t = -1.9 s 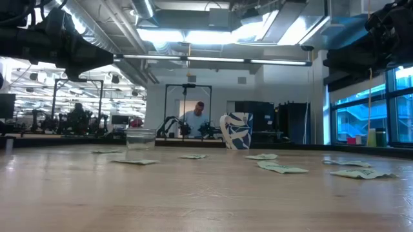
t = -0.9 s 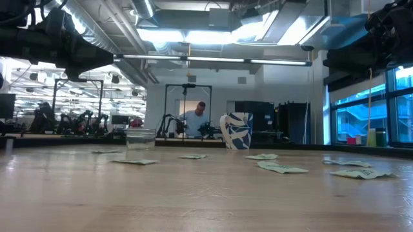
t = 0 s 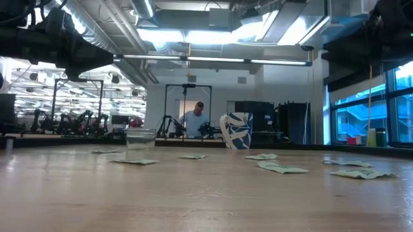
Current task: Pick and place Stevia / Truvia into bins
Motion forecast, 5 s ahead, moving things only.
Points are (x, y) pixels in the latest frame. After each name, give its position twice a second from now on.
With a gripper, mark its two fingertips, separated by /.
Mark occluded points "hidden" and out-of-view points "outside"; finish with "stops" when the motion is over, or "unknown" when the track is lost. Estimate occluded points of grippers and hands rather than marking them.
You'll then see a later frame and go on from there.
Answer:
light green sweetener packet: (262, 157) (262, 157) (262, 157) (262, 157) (262, 157) (261, 157) (260, 157) (260, 157) (263, 157) (252, 140) hidden
robot's left gripper: (113, 61)/(113, 57) (113, 61)/(113, 57) (113, 60)/(112, 57) (115, 74)/(113, 69) stops
robot's right gripper: (315, 48)/(314, 56) (273, 21)/(273, 27) (220, 91)/(221, 90) (242, 103)/(248, 105) (258, 129)/(268, 132) (259, 145)/(270, 148) (260, 152)/(271, 156) (264, 161)/(274, 163) (273, 164)/(274, 164) (253, 121)/(253, 121) (323, 24)/(323, 24)

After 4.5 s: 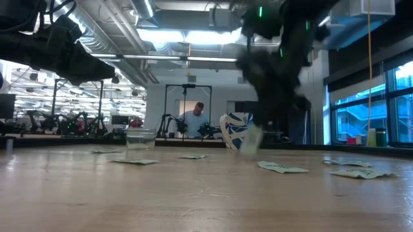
robot's right gripper: (253, 121)/(253, 121) (323, 24)/(323, 24) outside outside outside outside outside outside (320, 45)/(321, 47) (315, 50)/(319, 52) (328, 97)/(334, 100)

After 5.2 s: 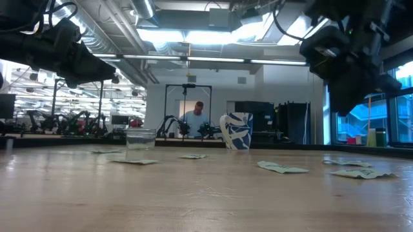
light green sweetener packet: (347, 163) (347, 163) (347, 163) (347, 163) (347, 163) (348, 163) (350, 162) (355, 163) (368, 147) hidden hidden
robot's right gripper: (325, 111)/(332, 115) (320, 112)/(331, 117) (322, 110)/(334, 118) (339, 145)/(352, 148) (350, 164)/(363, 164) (355, 167)/(363, 167) (355, 162)/(361, 162) (357, 160)/(361, 160) (365, 153)/(367, 153) (408, 48)/(408, 51) outside

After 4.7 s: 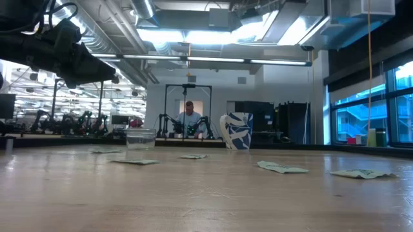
robot's left gripper: (114, 77)/(115, 72) (116, 68)/(117, 62) (116, 68)/(117, 62) (116, 68)/(117, 63) (116, 68)/(117, 63) (116, 68)/(117, 62) (116, 69)/(117, 63) (115, 73)/(116, 68) (114, 77)/(115, 73) stops
robot's right gripper: outside outside outside outside outside outside (386, 77)/(367, 84) (384, 127)/(363, 127) (383, 150)/(362, 146) (382, 174)/(360, 168) (372, 183)/(356, 177)

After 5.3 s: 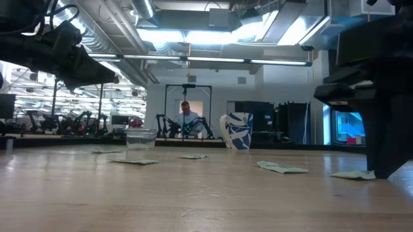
light green sweetener packet: (359, 175) (357, 164) hidden hidden hidden hidden hidden hidden hidden hidden hidden
robot's right gripper: (364, 181)/(361, 179) (369, 156)/(367, 156) outside outside outside outside outside (397, 33)/(375, 43) (305, 67)/(293, 69) (292, 145)/(280, 141) (289, 159)/(276, 154)

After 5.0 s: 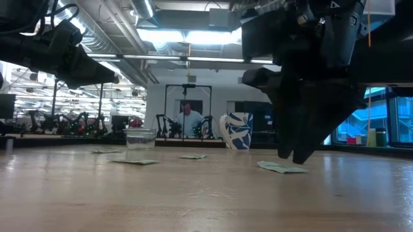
light green sweetener packet: (281, 168) (280, 167) (281, 166) (281, 162) (328, 81) hidden hidden hidden hidden hidden hidden
robot's right gripper: (289, 159)/(276, 154) (288, 172)/(276, 167) (289, 174)/(281, 171) (287, 174)/(285, 173) (316, 70)/(315, 70) outside outside outside outside outside outside

